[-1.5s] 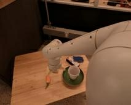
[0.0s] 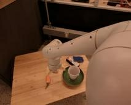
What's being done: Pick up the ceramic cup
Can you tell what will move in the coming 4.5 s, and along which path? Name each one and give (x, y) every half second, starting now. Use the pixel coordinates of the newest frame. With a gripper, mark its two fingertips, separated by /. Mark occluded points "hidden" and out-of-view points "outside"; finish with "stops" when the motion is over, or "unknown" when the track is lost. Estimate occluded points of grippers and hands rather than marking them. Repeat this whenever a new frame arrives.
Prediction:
white ceramic cup: (74, 73) (74, 73) (74, 73) (74, 73) (74, 73) (73, 74) (72, 75) (72, 76) (71, 70) (65, 69)
robot's right gripper: (48, 75)/(62, 69) (49, 74)/(64, 68) (55, 69)/(71, 65) (56, 70)/(71, 67) (58, 74)/(72, 72) (60, 76)/(71, 74) (65, 75)/(68, 75) (67, 74)/(68, 74) (66, 67)/(67, 67) (59, 66)/(60, 66)

